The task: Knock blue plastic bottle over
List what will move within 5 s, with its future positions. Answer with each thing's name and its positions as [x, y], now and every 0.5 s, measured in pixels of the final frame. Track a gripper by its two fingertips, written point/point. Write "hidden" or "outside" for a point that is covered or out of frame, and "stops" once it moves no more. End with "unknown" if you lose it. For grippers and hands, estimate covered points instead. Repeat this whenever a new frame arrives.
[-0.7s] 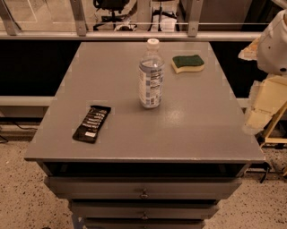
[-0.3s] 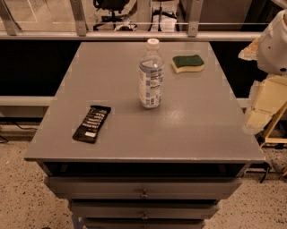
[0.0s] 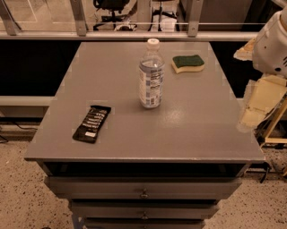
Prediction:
clear plastic bottle with blue label: [152, 77] [152, 77] [152, 77] [152, 77] [152, 77] [150, 78] [149, 79] [147, 79] [145, 75] [143, 67] [151, 58]
robot gripper: [242, 128]/[235, 55] [212, 105]/[212, 37] [190, 91]/[194, 28] [175, 87]/[182, 28] [167, 93]/[178, 39] [157, 88]/[167, 45] [147, 84]/[157, 51] [140, 80]/[149, 56] [137, 75]/[145, 52] [132, 68]/[139, 45] [136, 59]/[140, 38]

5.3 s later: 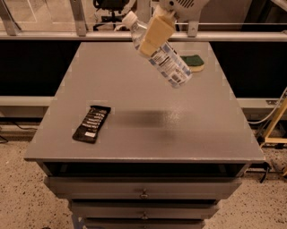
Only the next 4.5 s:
clear plastic bottle with blue label: [160, 53] [168, 67] [177, 77] [180, 86] [176, 95] [173, 104] [172, 111] stops
robot gripper: [142, 54]/[143, 34] [150, 71]/[152, 52] [159, 83]/[160, 64] [163, 92]/[163, 73] [159, 102]/[160, 83] [155, 111]/[157, 92] [153, 116]/[157, 83] [168, 107]/[171, 66] [186, 98]/[189, 54] [196, 96]/[200, 51]

